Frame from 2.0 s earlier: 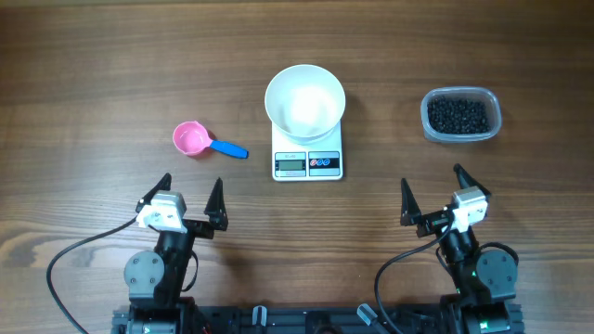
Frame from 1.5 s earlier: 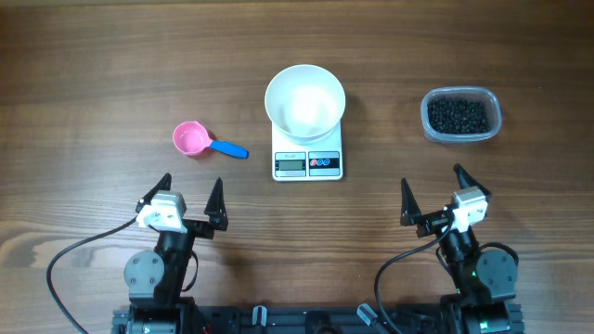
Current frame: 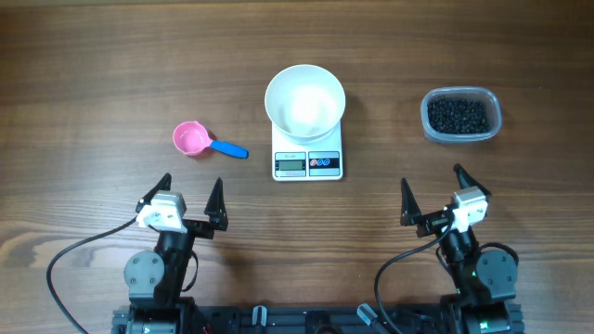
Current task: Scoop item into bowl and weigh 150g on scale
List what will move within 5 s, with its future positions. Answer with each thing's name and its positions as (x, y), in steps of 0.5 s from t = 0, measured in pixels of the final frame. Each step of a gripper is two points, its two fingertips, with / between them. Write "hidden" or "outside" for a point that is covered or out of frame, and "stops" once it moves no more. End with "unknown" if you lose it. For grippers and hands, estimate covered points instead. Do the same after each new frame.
robot's left gripper: (170, 175)/(218, 180) (170, 175)/(218, 180) (170, 175)/(218, 180) (171, 175)/(218, 180) (171, 175)/(218, 180) (171, 176)/(218, 179) (170, 170)/(216, 170) (167, 151)/(214, 148) (165, 157)/(213, 153) (164, 134)/(214, 131) (191, 140)/(235, 143)

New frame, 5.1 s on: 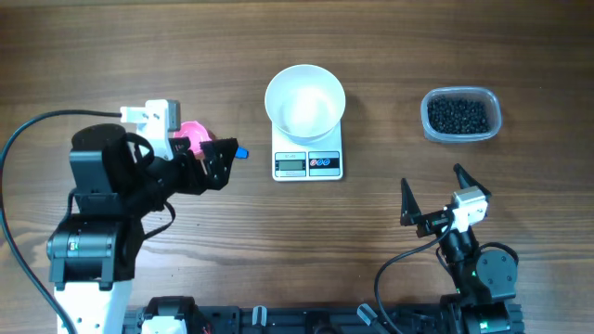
pink scoop with blue handle: (205, 142) (205, 142) (205, 142) (201, 142) (183, 142) (175, 158) (189, 159) (213, 155) (247, 157) (283, 174) (292, 179)
robot's left gripper: (191, 141)/(235, 143) (171, 163)/(208, 135) (164, 170)/(186, 133) (184, 159)/(194, 135) (170, 154)/(170, 153) (142, 173)/(142, 173) (169, 174)/(169, 174) (198, 163)/(198, 162) (231, 167)/(231, 166) (265, 184)/(265, 183) (266, 184)/(266, 184)
robot's right gripper: (404, 179)/(454, 165) (404, 179)/(454, 165) (404, 179)/(454, 165) (404, 179)/(454, 165) (404, 179)/(454, 165) (407, 181)/(458, 161) (383, 199)/(386, 198) (373, 194)/(377, 194) (290, 209)/(301, 198) (297, 189)/(303, 188) (297, 184)/(302, 185)

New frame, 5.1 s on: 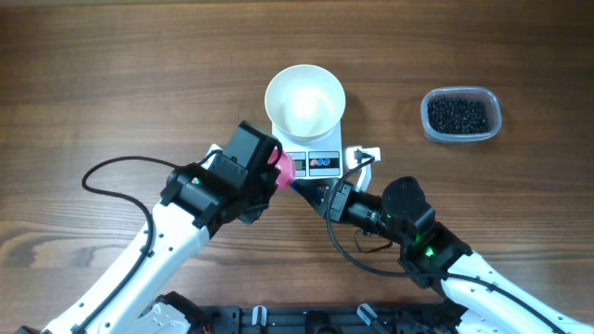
pink scoop with blue handle: (292, 180) (292, 180) (291, 182) (344, 174) (416, 156) (480, 135) (484, 132) (484, 132) (484, 133) (478, 141) (457, 153)
robot's left gripper: (267, 185)/(268, 185) (267, 185)/(267, 185) (267, 185)/(267, 184) (215, 186)/(242, 145) (202, 178)/(235, 142) (279, 165)/(279, 165) (311, 166)/(311, 166) (314, 161)/(314, 161) (319, 162)/(320, 162) (214, 149)/(269, 145) (195, 141)/(245, 171)
robot's right gripper: (297, 183)/(301, 185) (298, 183)/(300, 185) (299, 185)/(299, 185) (344, 170)/(344, 170) (421, 186)/(422, 186) (481, 158)/(482, 158) (486, 155)/(487, 155) (486, 155)/(487, 155) (486, 155)/(487, 155) (478, 156)/(479, 157) (454, 158)/(455, 158)

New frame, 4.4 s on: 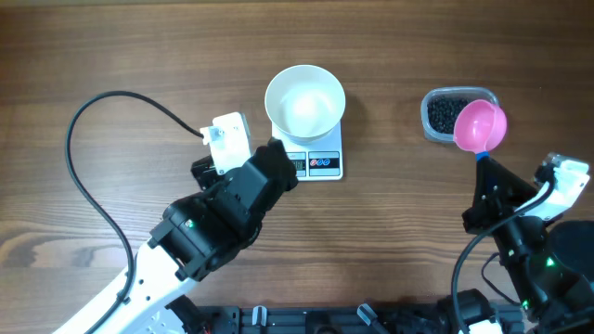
pink scoop with blue handle: (482, 139) (461, 151) (444, 164) (433, 181) (432, 176) (436, 182) (438, 173) (436, 146) (434, 104) (430, 83) (422, 90)
robot's left gripper: (222, 154)/(275, 141) (182, 139)/(237, 161) (199, 141)/(244, 182) (191, 139)/(237, 178) (202, 155)/(237, 202) (197, 156)/(227, 200) stops
robot's right gripper: (482, 160)/(483, 160) (456, 151)/(458, 152) (446, 172)/(447, 172) (437, 190)/(438, 190) (436, 185)/(437, 186) (439, 191)/(440, 191) (442, 187)/(443, 187) (445, 158)/(446, 158) (430, 111)/(431, 112) (434, 87)/(435, 87) (412, 98)/(413, 98)

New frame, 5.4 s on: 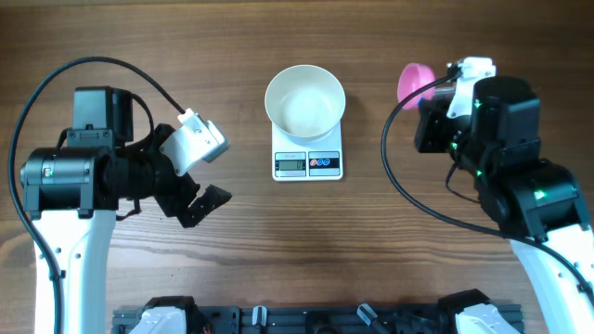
pink scoop with blue handle: (420, 97) (444, 91) hidden hidden hidden hidden (461, 118) (461, 121) (464, 123) (477, 122) (469, 119)
robot's right gripper: (423, 106)/(424, 106) (445, 95)/(446, 95) (476, 104)/(477, 103) (478, 107)/(479, 107) (476, 111)/(477, 111) (470, 118)/(471, 118) (460, 123)/(461, 123) (463, 127)/(464, 127) (459, 133)/(460, 133) (479, 134)/(479, 134) (483, 128)/(483, 129)

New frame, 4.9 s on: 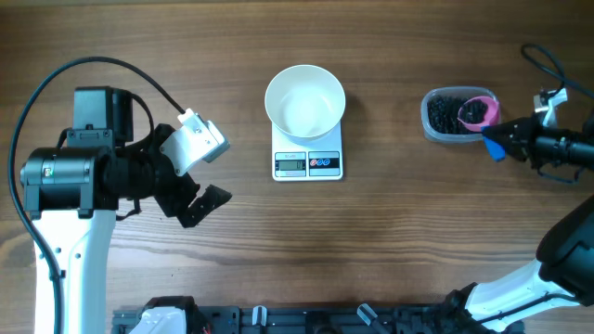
pink scoop with blue handle: (483, 122) (413, 110) (354, 100) (342, 95) (329, 89) (395, 92) (474, 96) (460, 105) (462, 111) stops
robot's right gripper: (485, 131)/(485, 132) (440, 118)/(440, 119) (349, 107)/(350, 107) (324, 112)/(324, 112) (341, 104)/(342, 103) (351, 102)/(352, 101) (475, 111)/(476, 111) (462, 129)/(463, 129) (451, 133)/(452, 133) (467, 129)/(468, 129) (470, 126)/(470, 126)

